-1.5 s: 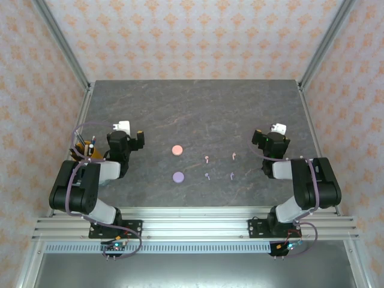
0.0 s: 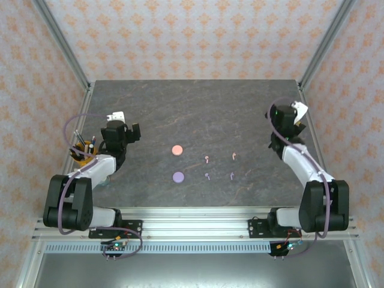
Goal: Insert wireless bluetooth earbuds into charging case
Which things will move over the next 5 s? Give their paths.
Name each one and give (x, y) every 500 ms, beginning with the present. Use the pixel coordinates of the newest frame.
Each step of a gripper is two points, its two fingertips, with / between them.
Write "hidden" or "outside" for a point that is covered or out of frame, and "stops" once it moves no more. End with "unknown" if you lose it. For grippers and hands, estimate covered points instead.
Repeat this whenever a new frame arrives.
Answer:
purple round charging case: (178, 178) (178, 178) (178, 178) (178, 178) (178, 178) (178, 178) (178, 178) (178, 178) (180, 175) (187, 161) (191, 142)
left gripper: (104, 127)/(136, 124) (107, 119)/(134, 120) (109, 110)/(133, 116) (109, 115)/(133, 122) (109, 116)/(133, 122) (108, 117)/(132, 123) (108, 119)/(132, 124) (108, 119)/(132, 124) (110, 121)/(134, 126) (121, 132)/(143, 135) (143, 140)/(160, 140)
right gripper: (273, 112)/(299, 124) (228, 131)/(253, 139) (182, 150)/(208, 154) (169, 174)/(194, 170) (167, 178)/(190, 175) (168, 179)/(187, 176) (170, 179)/(187, 176) (171, 179)/(185, 176) (174, 176)/(186, 174) (181, 161)/(192, 162) (186, 139)/(196, 144)

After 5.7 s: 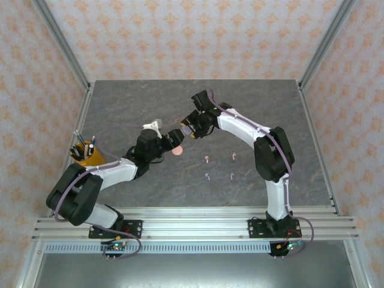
purple round charging case: (187, 130) (187, 130) (187, 130) (187, 131) (187, 131) hidden hidden (185, 127) (185, 123) stops
left gripper: (179, 131)/(182, 131) (184, 130)/(186, 128) (185, 130)/(187, 129) (186, 131)/(188, 129) (187, 132)/(188, 129) (187, 131)/(188, 129) (187, 130)/(188, 128) (186, 129)/(187, 127) (185, 125)/(186, 124) (185, 121)/(186, 120) (184, 122)/(185, 121)
right gripper: (182, 124)/(193, 136) (182, 125)/(192, 137) (182, 124)/(192, 137) (182, 124)/(192, 137) (183, 123)/(193, 137) (183, 122)/(192, 137) (184, 121)/(192, 136) (200, 109)/(210, 125) (198, 112)/(207, 124) (191, 120)/(198, 125) (191, 118)/(197, 124)

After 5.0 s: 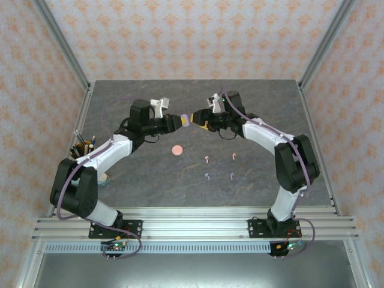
purple round charging case: (184, 121) (185, 118) (189, 117) (190, 116) (191, 116) (191, 116) (192, 124) (193, 132) stops
left gripper: (184, 122)/(185, 121) (185, 119)/(186, 118) (188, 119)/(189, 117) (190, 118)/(191, 117) (191, 118)/(192, 117) (191, 119)/(193, 118) (189, 126)/(192, 123) (187, 131)/(189, 129) (188, 134)/(191, 132) (190, 137)/(193, 136) (191, 139)/(194, 138)
right gripper: (191, 118)/(197, 124) (199, 118)/(204, 124) (198, 117)/(202, 122) (196, 117)/(200, 121) (195, 116)/(198, 121) (196, 117)/(197, 120) (196, 123)/(198, 126) (196, 129)/(198, 133) stops

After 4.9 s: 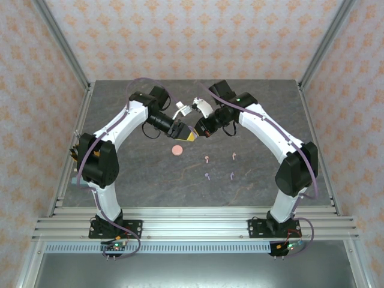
purple round charging case: (192, 133) (193, 132) (193, 131) (193, 129) (192, 128) (184, 117) hidden (173, 118) (178, 114) (186, 106) (184, 103)
left gripper: (191, 139)/(194, 139) (192, 138)/(195, 137) (193, 136)/(196, 135) (194, 133)/(197, 132) (194, 133)/(197, 132) (187, 123)/(190, 123) (175, 126)/(182, 127) (170, 123)/(179, 125) (174, 114)/(185, 117) (181, 104)/(193, 111) (179, 101)/(191, 107)
right gripper: (194, 129)/(197, 133) (195, 128)/(197, 132) (195, 128)/(197, 132) (195, 127)/(197, 131) (194, 126)/(197, 131) (216, 108)/(218, 112) (217, 133)/(223, 136) (215, 147)/(226, 150) (212, 154)/(225, 157) (208, 163)/(221, 165) (205, 172)/(216, 172)

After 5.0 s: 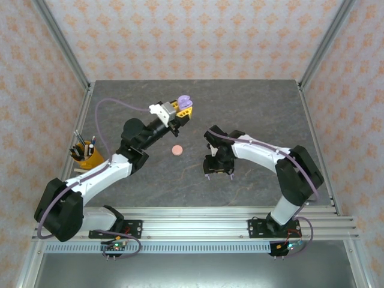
purple round charging case: (184, 103) (172, 102) (170, 103) (170, 103) (170, 103) (171, 104) (175, 105) (184, 104) (194, 95) (196, 92) (196, 91)
purple wireless earbud: (208, 176) (208, 176) (208, 176) (209, 177) (210, 176) (212, 168) (215, 148) hidden hidden hidden hidden
left gripper: (179, 101)/(191, 107) (167, 101)/(180, 106) (166, 102)/(179, 107) (166, 102)/(178, 107) (166, 102)/(178, 108) (166, 103)/(179, 109) (170, 103)/(182, 109) (179, 103)/(190, 110) (190, 92)/(200, 101) (193, 89)/(202, 101) (193, 88)/(202, 100)
right gripper: (205, 172)/(216, 172) (204, 175)/(214, 174) (205, 176)/(213, 175) (207, 176)/(212, 175) (209, 175)/(211, 174) (210, 167)/(213, 167) (212, 133)/(215, 133) (208, 95)/(210, 95) (200, 91)/(202, 90) stops

